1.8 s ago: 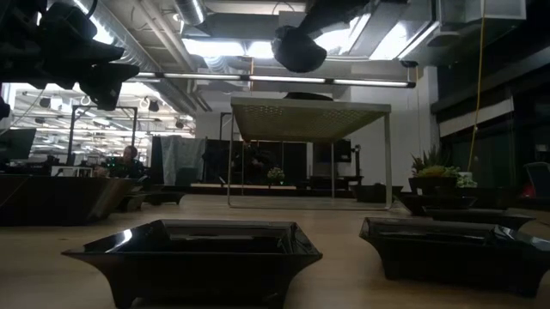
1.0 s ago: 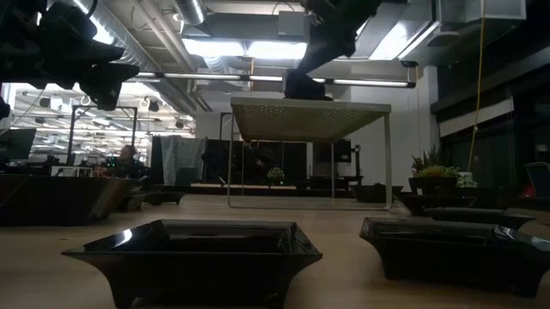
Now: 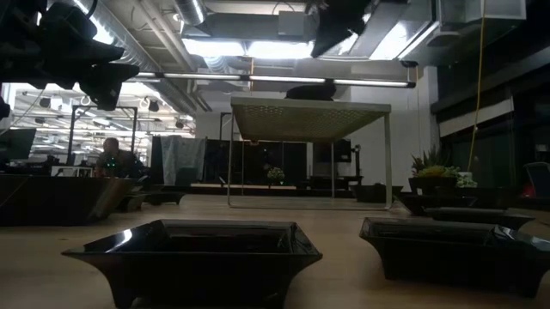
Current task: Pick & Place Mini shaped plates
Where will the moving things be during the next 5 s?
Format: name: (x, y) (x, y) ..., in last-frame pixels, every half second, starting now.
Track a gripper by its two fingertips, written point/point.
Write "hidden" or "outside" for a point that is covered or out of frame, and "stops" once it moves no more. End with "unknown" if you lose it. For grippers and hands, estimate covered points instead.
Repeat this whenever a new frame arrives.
robot's right gripper: (312, 58)/(315, 58) (346, 92)/(346, 92) (329, 88)/(329, 88) (310, 80)/(310, 80) (316, 85)/(316, 85) (368, 73)/(366, 75) (426, 122)/(417, 124) (457, 161)/(441, 161) (480, 178)/(455, 175) (480, 209)/(454, 199) (469, 219)/(456, 213)

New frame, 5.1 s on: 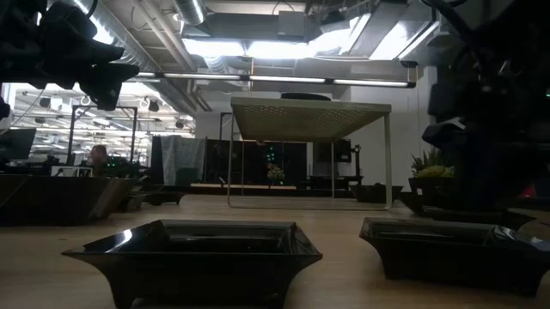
round black mini bowl: (436, 204) (436, 204) (445, 203) (429, 188) (376, 128) (316, 58) (286, 35) (262, 18) (268, 31) (274, 44) (283, 56)
robot's right gripper: (465, 218)/(456, 214) (463, 212)/(462, 212) (468, 203)/(468, 202) (452, 189)/(452, 189) (410, 120)/(410, 120) (328, 34)/(328, 34) (292, 8)/(292, 9) outside (277, 27)/(277, 27) (280, 40)/(279, 40) (293, 54)/(293, 54)

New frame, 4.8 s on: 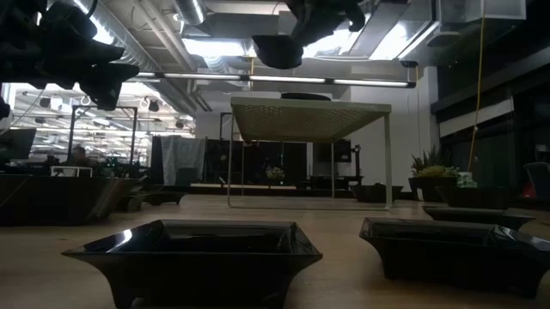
round black mini bowl: (278, 52) (290, 62) (299, 74) (305, 86) (307, 91) (306, 100) stops
robot's right gripper: (287, 51)/(287, 50) (301, 61)/(301, 60) (311, 77)/(310, 77) (317, 84)/(317, 84) (321, 84)/(318, 84) (321, 79)/(318, 79) (321, 74)/(317, 74) (318, 50)/(315, 51) (312, 18)/(306, 27) (390, 18)/(366, 64) outside/(473, 24)

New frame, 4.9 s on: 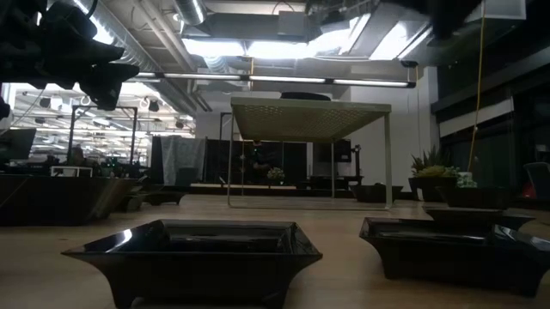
robot's right gripper: outside/(440, 33) outside/(515, 35) outside outside outside outside outside outside outside outside outside

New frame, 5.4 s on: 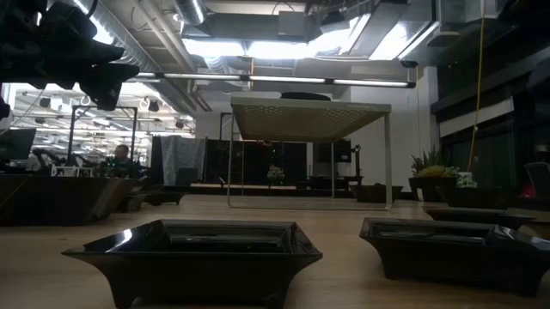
square black mini plate: (547, 230) (547, 230) hidden hidden (519, 17) hidden hidden hidden (272, 43) (286, 83) (291, 100)
robot's right gripper: outside outside outside outside outside outside outside outside (280, 34)/(280, 34) (286, 80)/(286, 80) (291, 100)/(291, 100)

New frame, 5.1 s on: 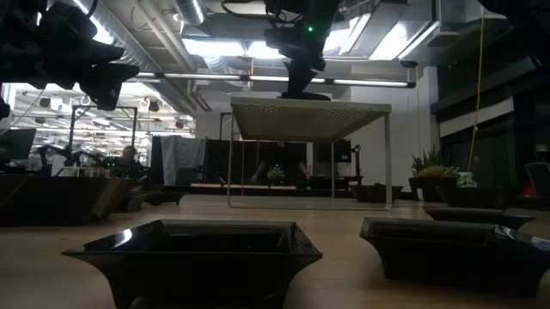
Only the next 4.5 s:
robot's right gripper: (291, 101)/(292, 101) (293, 103)/(294, 102) (293, 101)/(296, 100) (288, 93)/(291, 92) (280, 69)/(284, 70) (266, 42)/(270, 47) (262, 28)/(266, 36) outside/(273, 8) outside outside

